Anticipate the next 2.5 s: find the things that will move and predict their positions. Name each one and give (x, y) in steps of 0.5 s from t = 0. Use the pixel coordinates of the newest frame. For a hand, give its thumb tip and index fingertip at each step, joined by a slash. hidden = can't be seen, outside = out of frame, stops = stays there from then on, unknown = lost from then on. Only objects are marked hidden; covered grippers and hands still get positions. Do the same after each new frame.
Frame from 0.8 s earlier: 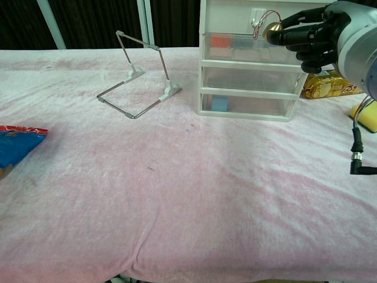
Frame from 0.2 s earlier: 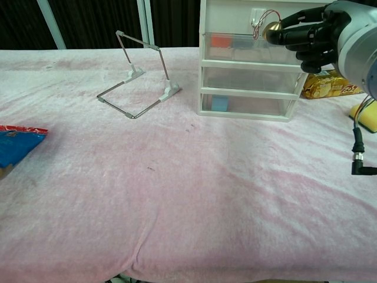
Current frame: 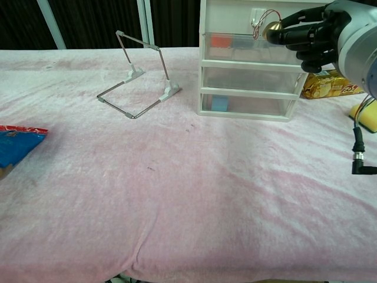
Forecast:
brass bell with red cord loop: (272, 31) (278, 31) (281, 59) (280, 84) (244, 91) (254, 91)
black five-fingered robot hand: (280, 25)/(269, 36) (286, 25)/(275, 36) (293, 34)/(285, 47) (302, 42)/(294, 64) (322, 37)/(312, 73) outside

